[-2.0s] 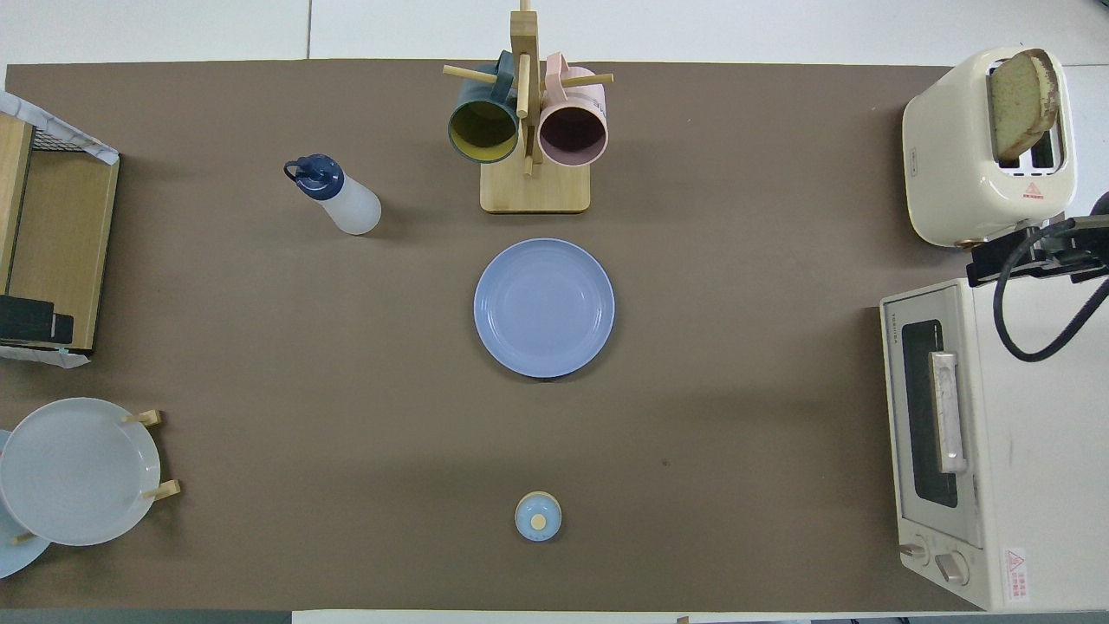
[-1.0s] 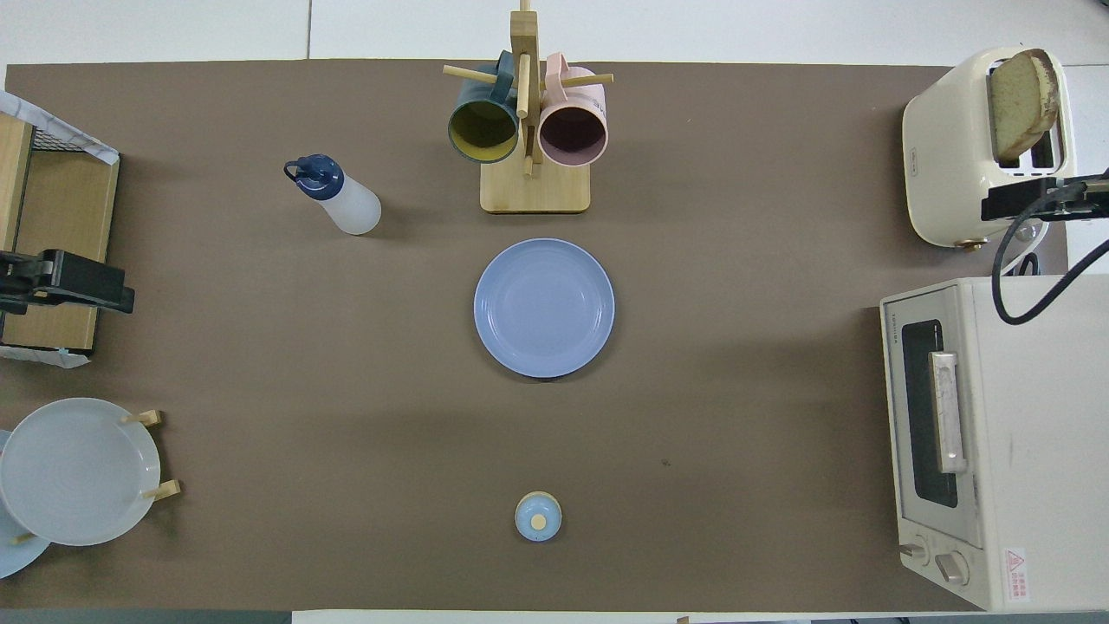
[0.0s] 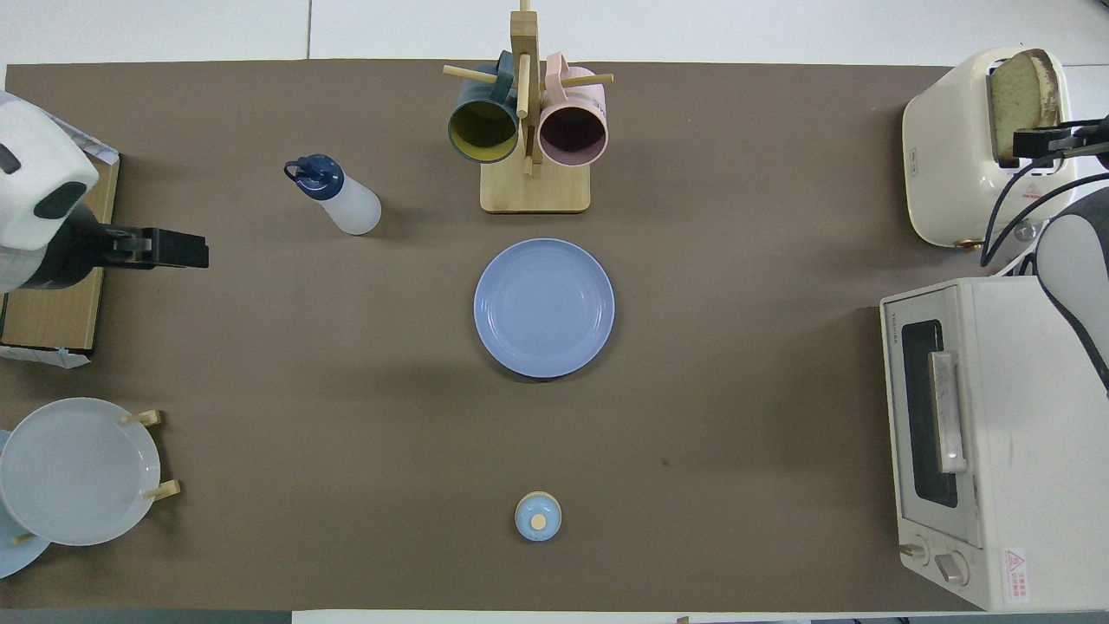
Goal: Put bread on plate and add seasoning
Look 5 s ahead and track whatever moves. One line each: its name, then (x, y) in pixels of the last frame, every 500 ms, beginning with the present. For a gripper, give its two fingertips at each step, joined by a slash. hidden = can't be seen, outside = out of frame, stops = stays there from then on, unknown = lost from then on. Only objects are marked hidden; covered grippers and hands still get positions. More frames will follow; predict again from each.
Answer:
slice of bread: (1022, 107) (1022, 107) (1031, 104) (1046, 94) (934, 133) (745, 216) (597, 291) (554, 305) (542, 309) (549, 313) (569, 314)
robot's left gripper: (194, 254)/(105, 252) (291, 263)/(210, 252) (327, 271)/(255, 260) (358, 276)/(294, 266) (377, 275)/(316, 265) (391, 264)/(331, 256) (370, 242)/(308, 237) (385, 223)/(323, 221) (368, 204)/(305, 204) (372, 189)/(309, 190) (372, 191)/(310, 192)
robot's right gripper: outside/(1026, 137) (1094, 102)/(1024, 113) (1068, 102)/(1055, 105) (1093, 79)/(1085, 82) (949, 119)/(941, 123) (744, 223)/(737, 225) (601, 293)/(595, 293) (566, 296)/(560, 297) (545, 317)/(540, 317) (570, 310)/(564, 311) (612, 320)/(607, 320)

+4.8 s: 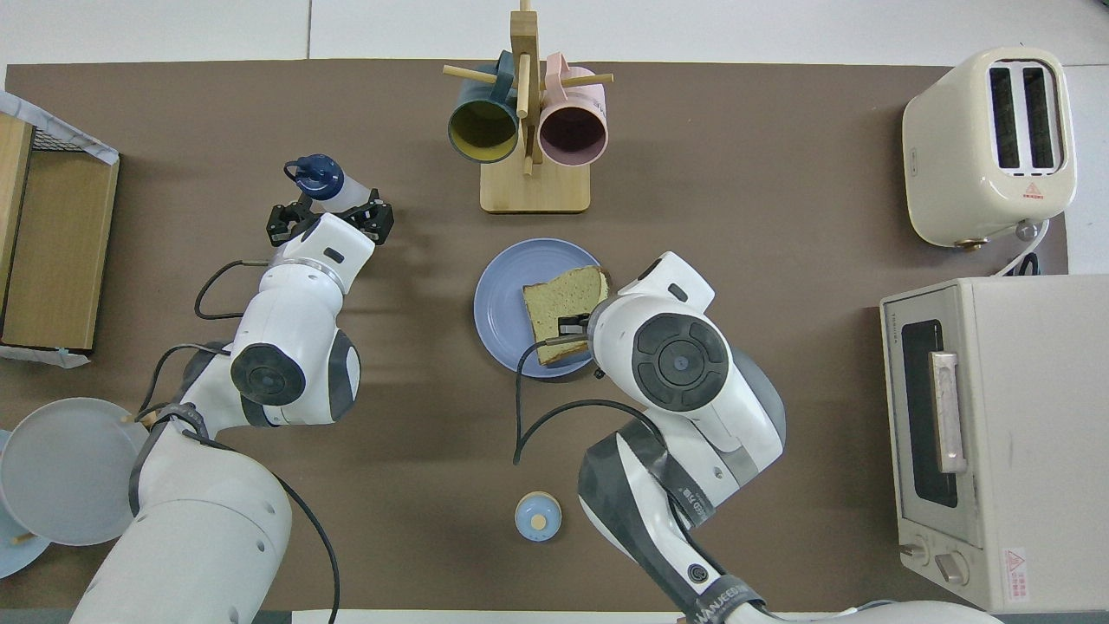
seasoning bottle with blue cap: (340, 196) (340, 196) (335, 195) (330, 192) (321, 168) (316, 137) (311, 134) (307, 138) (282, 156) (262, 226) (277, 260)
robot's left gripper: (372, 191)/(309, 192) (371, 188)/(309, 190) (361, 184)/(314, 187) (351, 181)/(321, 183) (344, 159)/(314, 161) (340, 129)/(309, 132) (342, 123)/(309, 124) (333, 150)/(299, 147) (298, 187)/(264, 174) (283, 256)/(260, 227) (310, 306)/(300, 268)
robot's right gripper: (604, 318)/(599, 318) (619, 321)/(614, 321) (612, 315)/(608, 315) (616, 306)/(611, 306) (618, 316)/(613, 315) (632, 316)/(588, 311) (640, 310)/(576, 303) (652, 277)/(578, 260) (653, 262)/(575, 230) (629, 253)/(549, 208) (550, 241)/(466, 194)

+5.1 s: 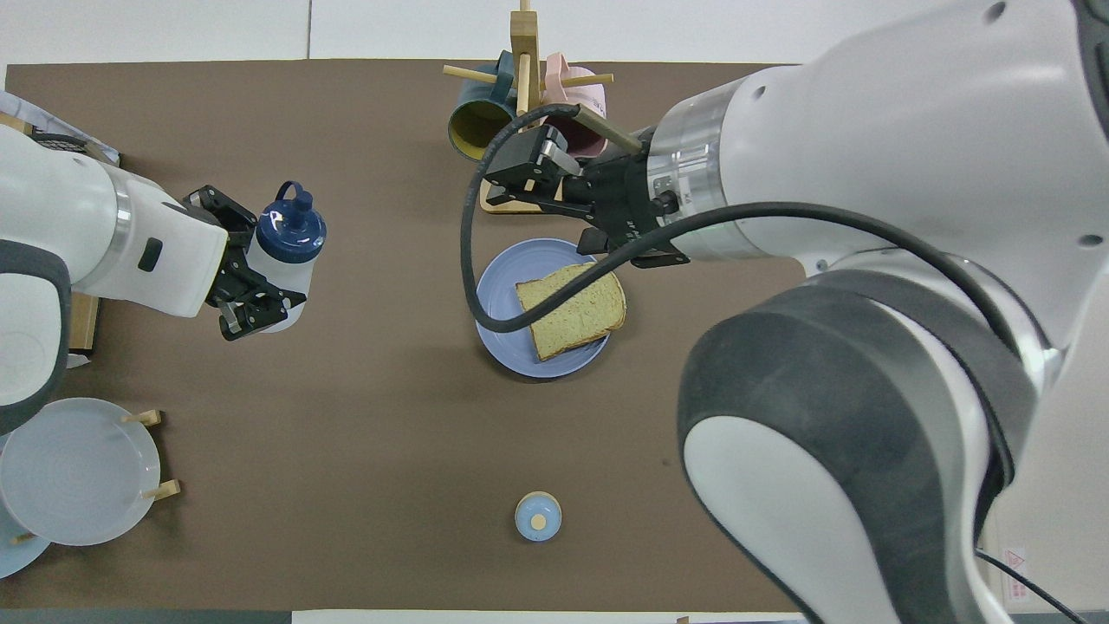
seasoning bottle with blue cap: (279, 263) (327, 287) (322, 303) stops
robot's left gripper: (316, 311)/(307, 272) (326, 335)/(324, 294) stops
robot's right gripper: (535, 242)/(450, 194) (442, 256)/(364, 218) (411, 277)/(337, 245) (405, 279)/(339, 251) (401, 277)/(345, 252) (398, 274)/(350, 254) (395, 276)/(352, 258) (380, 271)/(368, 266) (380, 270)/(369, 266) (372, 259)/(367, 256) (415, 220)/(411, 217)

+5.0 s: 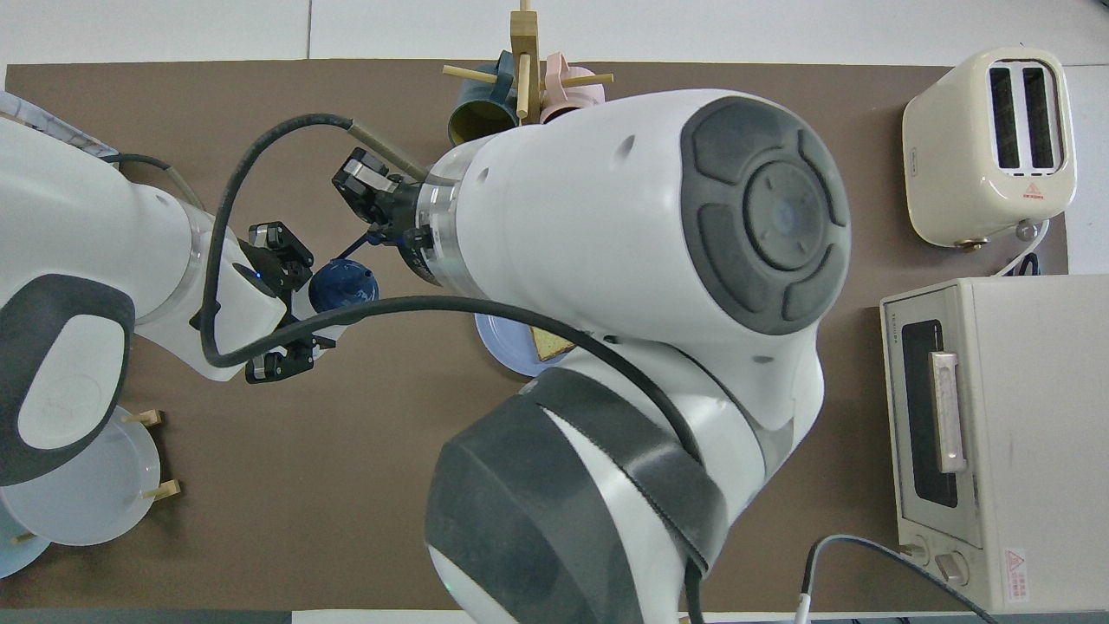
seasoning bottle with blue cap: (324, 303) (325, 304) (328, 305) (379, 311) (446, 322) (483, 326) (460, 329) (452, 317) (441, 304) (436, 296) (425, 281)
robot's left gripper: (326, 341)/(326, 299) (325, 341)/(325, 299) (321, 340)/(320, 299) (375, 346)/(371, 306) (428, 350)/(424, 313) (435, 357)/(434, 320) (433, 348)/(435, 312) (421, 323)/(425, 288) (409, 315)/(415, 280) (409, 304)/(417, 269) (390, 281)/(401, 246)
robot's right gripper: (415, 221)/(410, 217) (500, 231)/(442, 194) (785, 210)/(704, 193) (986, 246)/(893, 239) (1029, 277)/(935, 277) (1046, 281)/(953, 277) (1056, 283)/(964, 282) stops

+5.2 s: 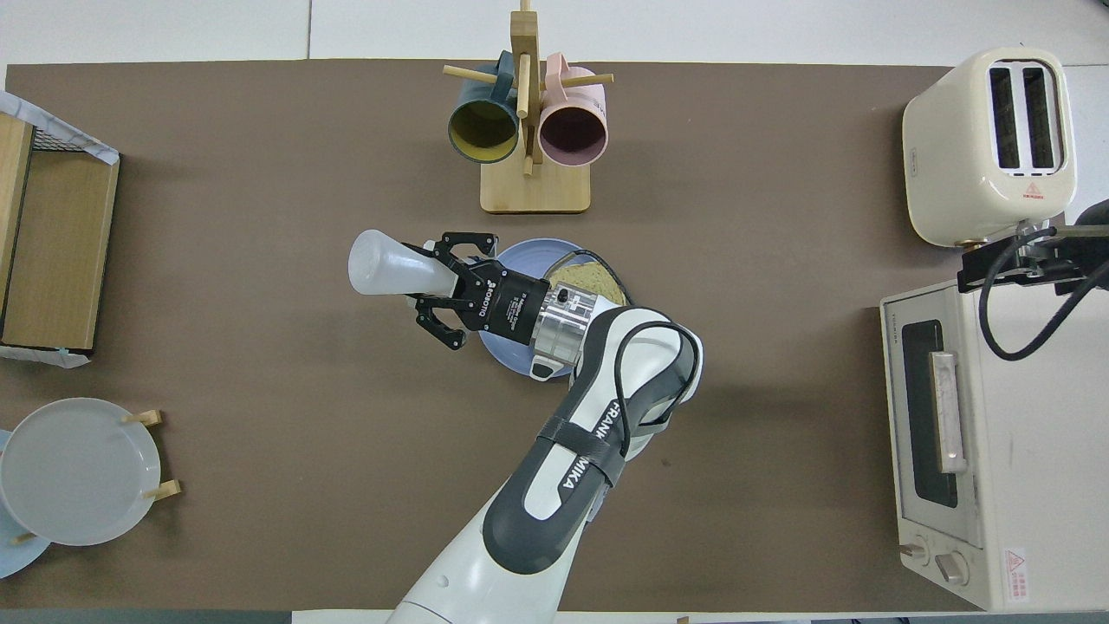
seasoning bottle with blue cap: (421, 276) (446, 292) (445, 288) (405, 256) (448, 283) (461, 291) (421, 260) (390, 239) (366, 238) (284, 211) hidden
robot's left gripper: (379, 274)/(389, 239) (424, 297)/(435, 263) (418, 296)/(428, 261) (375, 261)/(383, 227) (418, 286)/(428, 252) (450, 309)/(461, 276) (382, 261)/(389, 227) (359, 243)/(363, 208) (336, 248)/(336, 211) (279, 239)/(266, 198) (265, 223)/(244, 187)

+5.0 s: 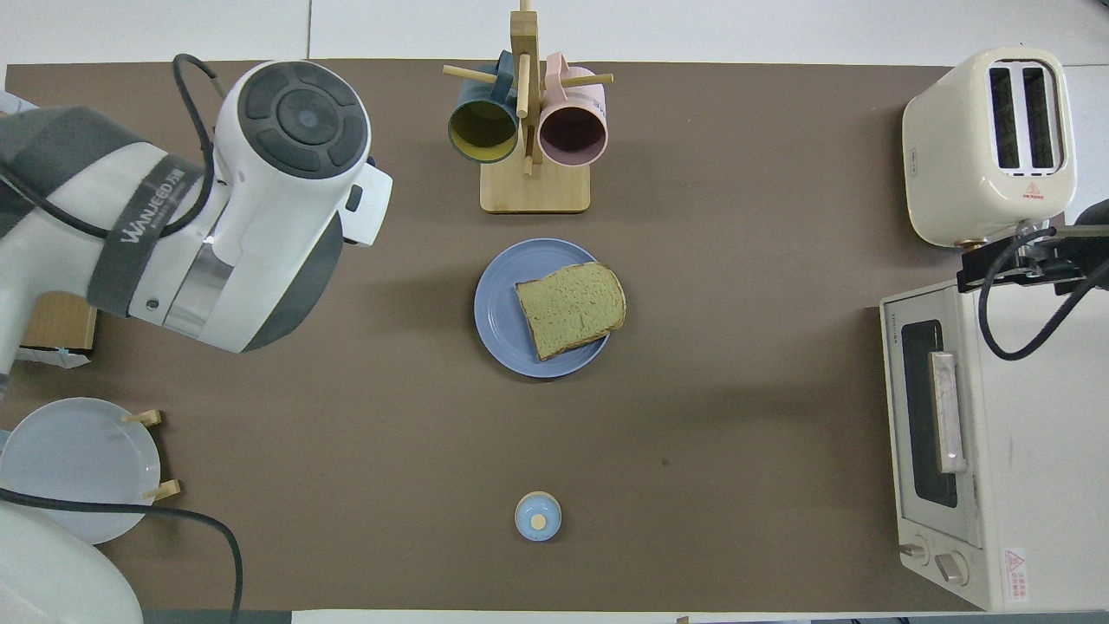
seasoning bottle with blue cap: hidden (238, 173) (244, 167) (256, 153) (266, 166) (304, 207) (331, 222) (338, 222) (348, 216) stops
robot's left gripper: (265, 223)/(244, 187) (250, 198)/(222, 169) (268, 176)/(236, 157) (286, 158)/(253, 150) (309, 179)/(275, 174) (330, 198)/(297, 192) (349, 213)/(318, 207) (352, 211)/(321, 206) (371, 206)/(340, 202) (370, 205)/(340, 202) (386, 217)/(325, 209)

